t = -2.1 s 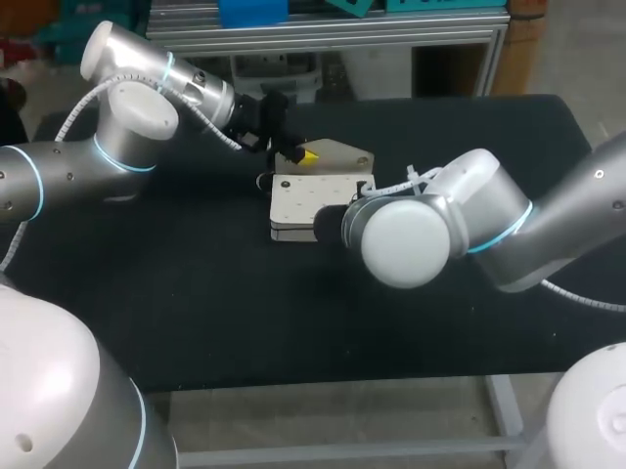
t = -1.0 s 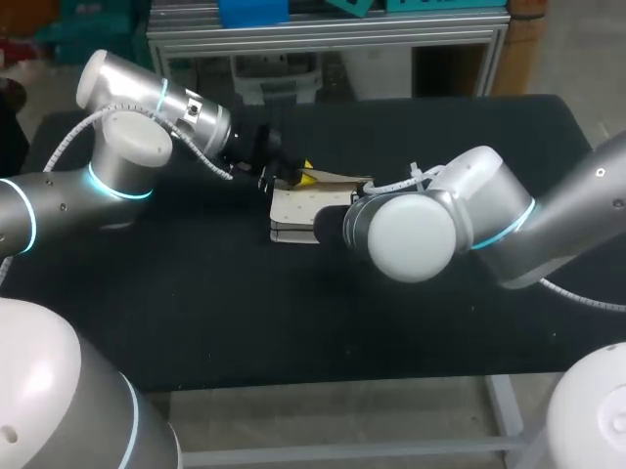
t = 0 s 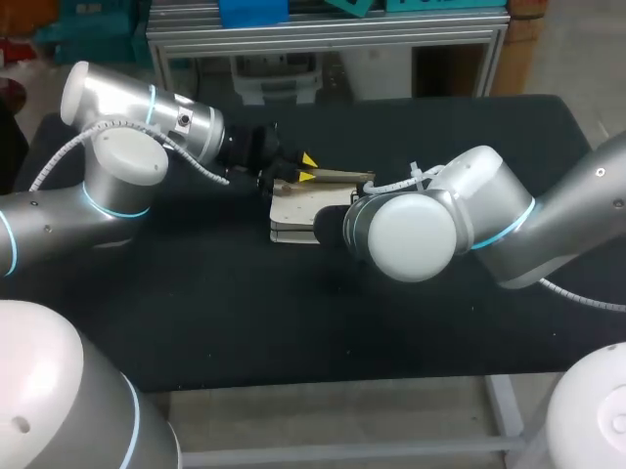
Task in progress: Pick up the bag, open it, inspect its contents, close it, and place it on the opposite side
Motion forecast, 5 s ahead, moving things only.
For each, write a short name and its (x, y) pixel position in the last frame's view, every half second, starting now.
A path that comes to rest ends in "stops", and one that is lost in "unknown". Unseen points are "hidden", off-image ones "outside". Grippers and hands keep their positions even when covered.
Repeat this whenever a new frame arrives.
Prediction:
robot's left gripper: (309, 169) (309, 189) (308, 197) (309, 192) (305, 198) (306, 198) (302, 201) (307, 187) (295, 174) (285, 170) (274, 172)
robot's right gripper: (355, 218) (355, 218) (355, 218) (355, 218) (354, 218) (355, 218) (354, 218) (354, 218) (352, 214) (359, 193) (361, 178)

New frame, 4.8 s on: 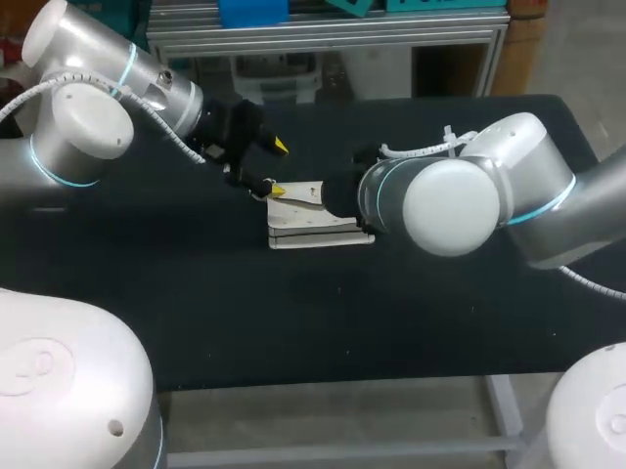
robot's left gripper: (279, 169) (271, 175) (263, 179) (256, 183) (256, 181) (263, 173) (264, 167) (261, 169) (259, 173) (271, 179) (272, 185)
robot's right gripper: (360, 183) (364, 175) (366, 167) (365, 167) (366, 169) (364, 148) (372, 138) (380, 143) (388, 145) (384, 158) (381, 176)

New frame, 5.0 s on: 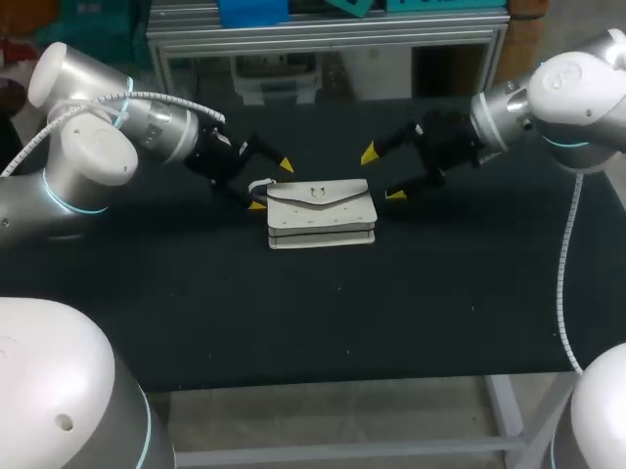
robot's left gripper: (272, 185) (274, 189) (278, 194) (277, 200) (279, 197) (280, 198) (280, 199) (284, 197) (280, 197) (274, 199) (269, 200)
robot's right gripper: (381, 176) (372, 186) (363, 191) (364, 197) (367, 191) (366, 192) (367, 193) (368, 189) (370, 192) (372, 202) (373, 207)

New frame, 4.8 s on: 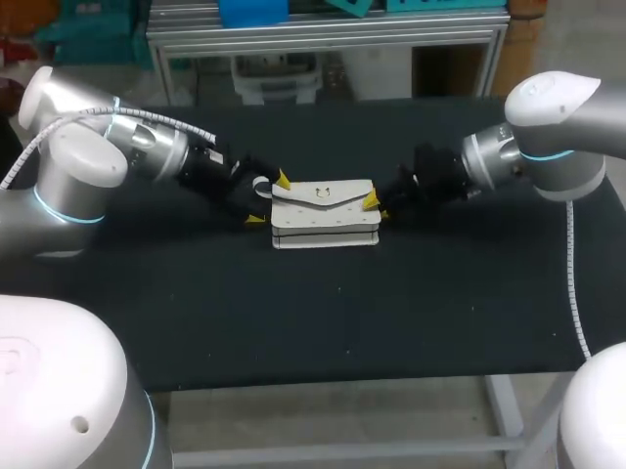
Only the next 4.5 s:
white flap handbag: (325, 214) (340, 209) (356, 204) (376, 196) (413, 181) (452, 165) (492, 148) (516, 139) stops
robot's left gripper: (270, 200) (263, 197) (244, 188) (242, 182) (233, 177) (217, 170) (208, 164) (205, 159) (205, 153) (205, 152)
robot's right gripper: (373, 208) (377, 206) (410, 193) (417, 192) (442, 182) (500, 158) (537, 141) (565, 130) (569, 128) (574, 125)

